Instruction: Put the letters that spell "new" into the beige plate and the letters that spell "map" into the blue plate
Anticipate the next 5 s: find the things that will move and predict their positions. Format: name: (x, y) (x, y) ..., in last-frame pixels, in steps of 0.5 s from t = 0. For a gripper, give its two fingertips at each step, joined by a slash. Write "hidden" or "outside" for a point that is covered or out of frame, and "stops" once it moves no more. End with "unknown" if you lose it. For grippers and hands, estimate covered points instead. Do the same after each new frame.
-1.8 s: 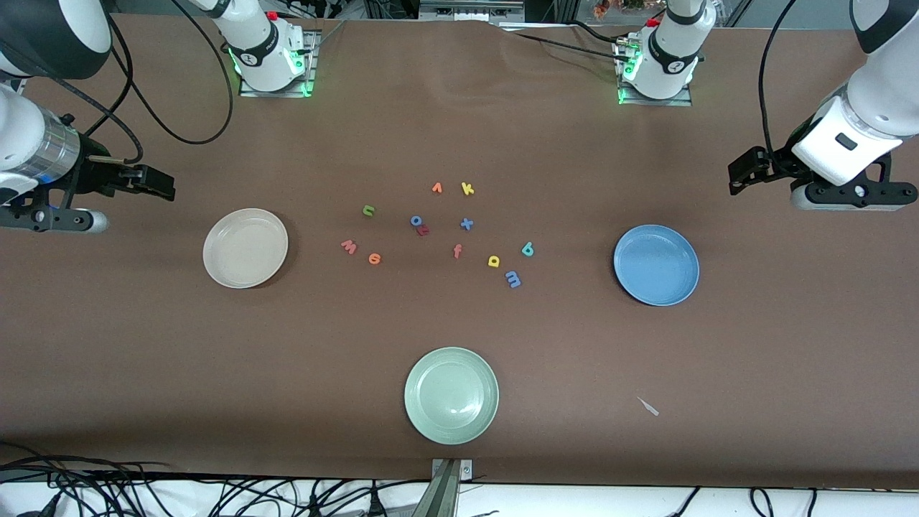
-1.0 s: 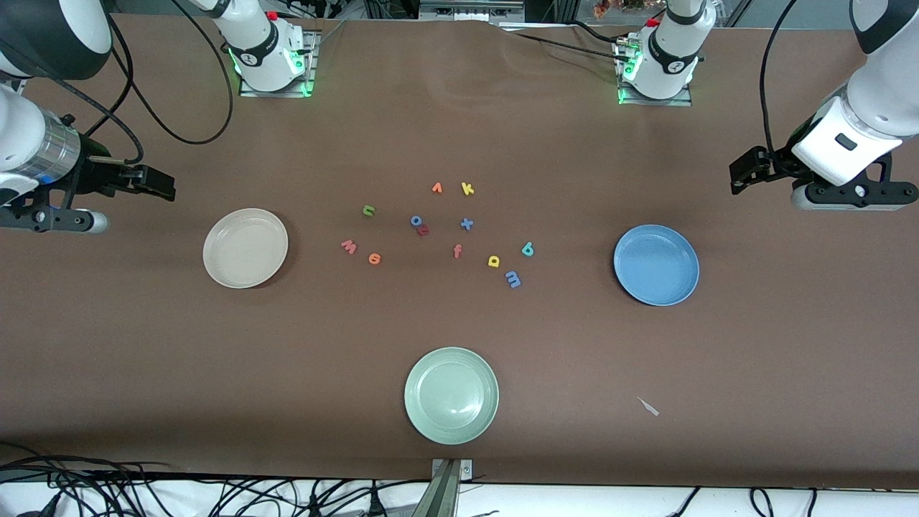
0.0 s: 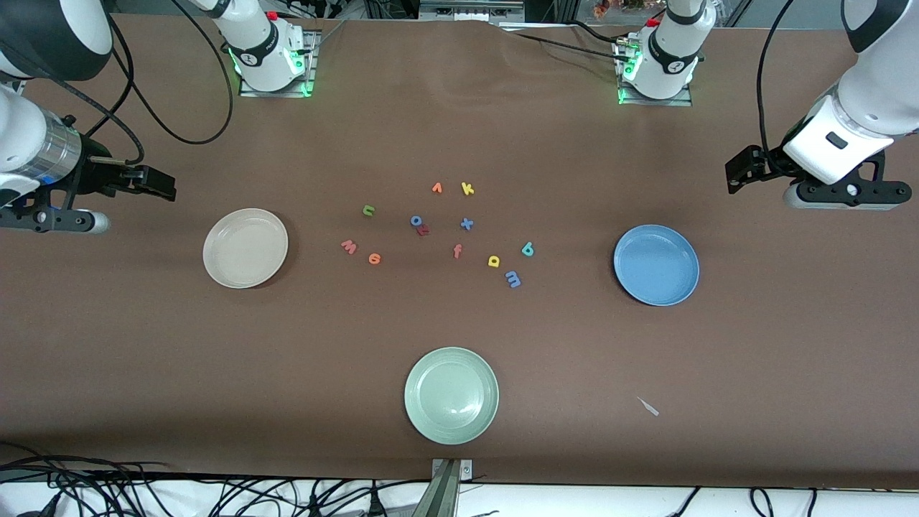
robot's left gripper: (731, 188)/(788, 189) (726, 184)/(783, 186) (725, 182)/(782, 184) (725, 182)/(782, 184) (724, 181)/(781, 182) (723, 180)/(780, 182) (723, 177)/(780, 179) (710, 169)/(767, 173) (616, 187)/(663, 201) (545, 234)/(585, 250) (509, 257)/(549, 260)
robot's right gripper: (118, 192)/(172, 196) (118, 192)/(172, 196) (118, 192)/(172, 196) (118, 192)/(172, 196) (118, 192)/(172, 196) (118, 192)/(172, 196) (118, 192)/(172, 196) (128, 193)/(181, 196) (202, 219)/(252, 216) (261, 245)/(305, 238) (298, 252)/(335, 237)

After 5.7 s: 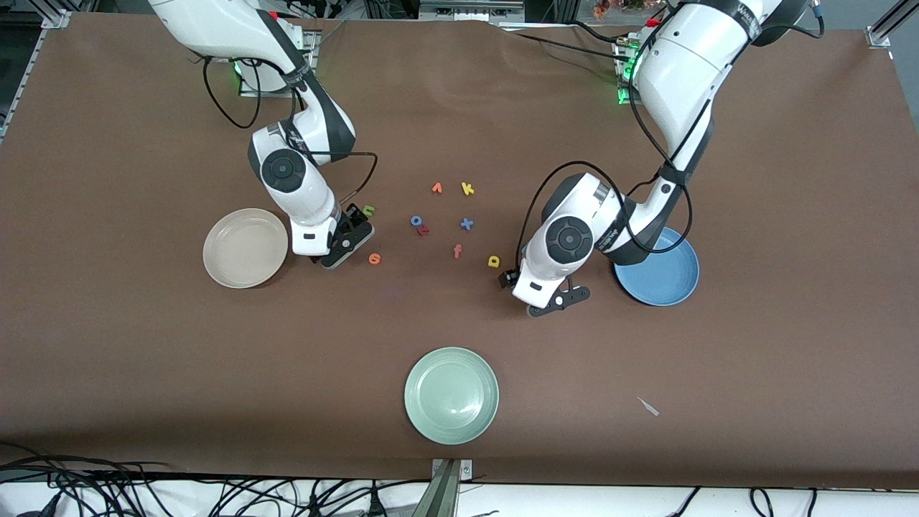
robot's left gripper: (510, 280)/(545, 268) (499, 287)/(527, 279) (503, 282)/(520, 277) (518, 276)/(528, 274) (587, 270)/(599, 271) (653, 272)/(664, 275) (636, 269)/(660, 276) (598, 246)/(637, 259) (509, 240)/(546, 256) (484, 252)/(514, 265) (480, 252)/(509, 261)
robot's right gripper: (329, 258)/(358, 234) (329, 259)/(356, 234) (336, 257)/(359, 234) (343, 253)/(356, 241) (344, 252)/(352, 244) (283, 244)/(293, 238) (239, 247)/(250, 242) (240, 256)/(273, 247) (287, 253)/(326, 257) (343, 252)/(377, 266) (357, 254)/(389, 268)

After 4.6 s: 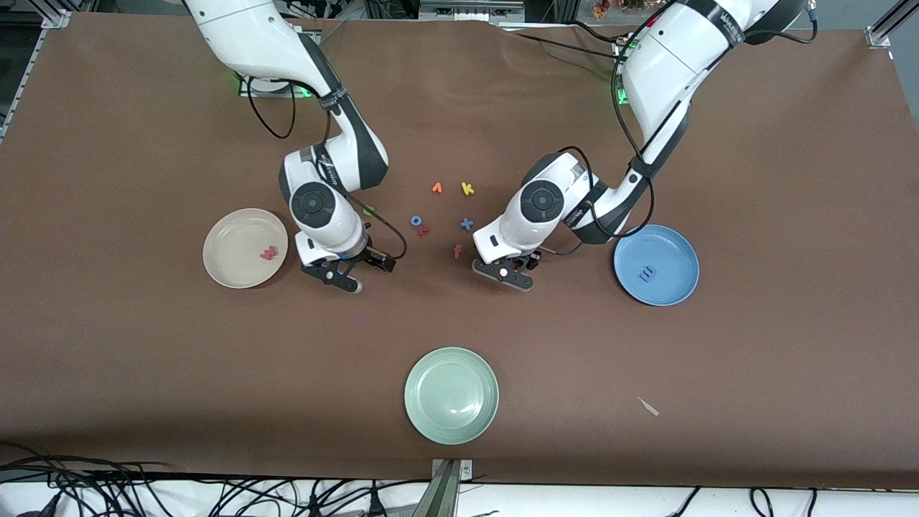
orange letter e: hidden hidden (375, 258) (375, 258) hidden hidden hidden hidden hidden (266, 241) (266, 241)
robot's left gripper: (484, 253)/(514, 264) (480, 253)/(508, 262) (492, 262)/(502, 266) (531, 273)/(542, 277) (622, 271)/(632, 277) (650, 248)/(659, 253) (633, 236)/(664, 254) (559, 230)/(596, 240) (515, 240)/(550, 252) (516, 245)/(547, 258) (523, 250)/(534, 254)
robot's right gripper: (351, 253)/(384, 267) (358, 255)/(388, 268) (369, 254)/(389, 263) (374, 256)/(384, 260) (329, 250)/(341, 253) (278, 245)/(290, 245) (252, 239)/(270, 238) (271, 224)/(309, 228) (321, 208)/(356, 219) (340, 200)/(372, 212) (353, 204)/(384, 215)

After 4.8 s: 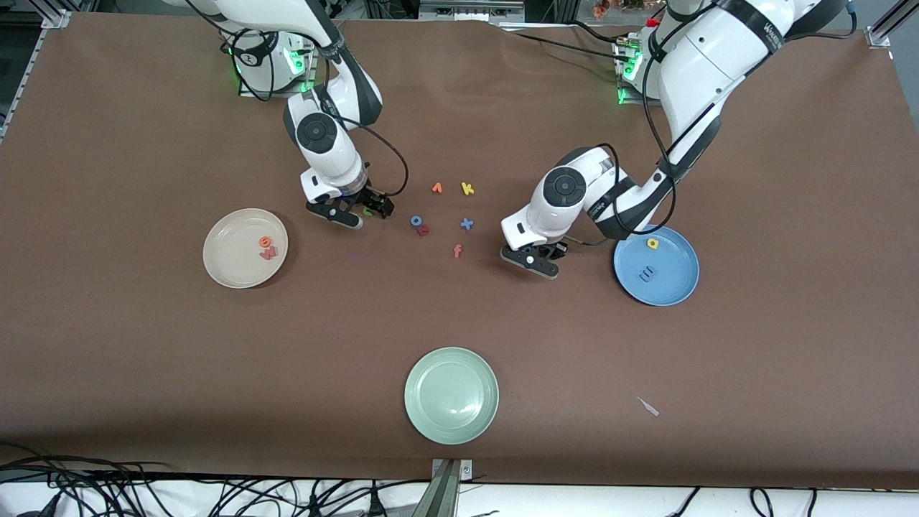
green letter n: (368, 210) (368, 210) (368, 210) (368, 210) hidden hidden hidden (260, 241) stops
robot's left gripper: (519, 247)/(538, 255) (535, 254)/(546, 257) (609, 268)/(619, 274) (636, 254)/(645, 262) (628, 247)/(658, 271) (658, 237)/(699, 264) (695, 248)/(746, 271) (729, 211)/(785, 215) (738, 185)/(795, 188) stops
robot's right gripper: (352, 203)/(384, 215) (357, 206)/(382, 216) (361, 209)/(378, 215) (365, 211)/(374, 214) (334, 213)/(344, 216) (263, 223)/(274, 225) (244, 234)/(266, 238) (226, 220)/(269, 225) (218, 212)/(264, 215) (189, 203)/(237, 204) (142, 185)/(193, 183)

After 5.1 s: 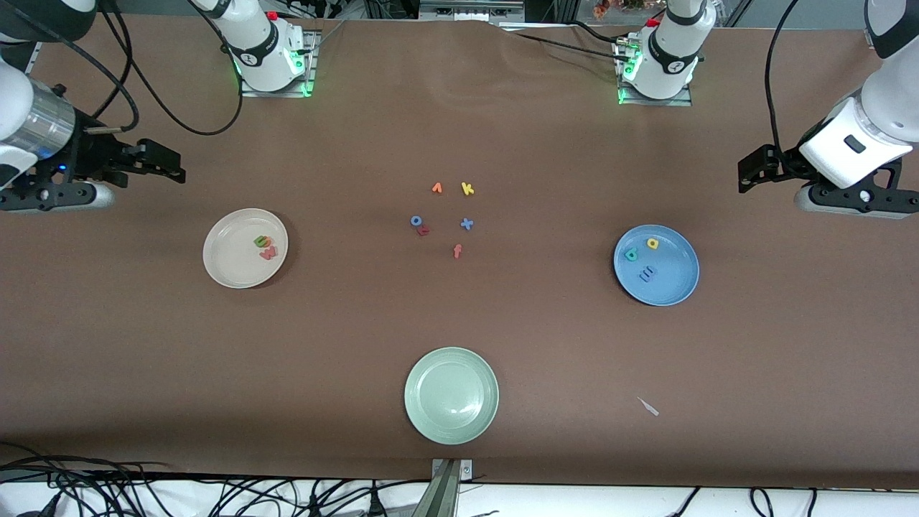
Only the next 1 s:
robot's right gripper: (130, 183)/(182, 179) (107, 184)/(161, 179) (102, 188)/(156, 185)

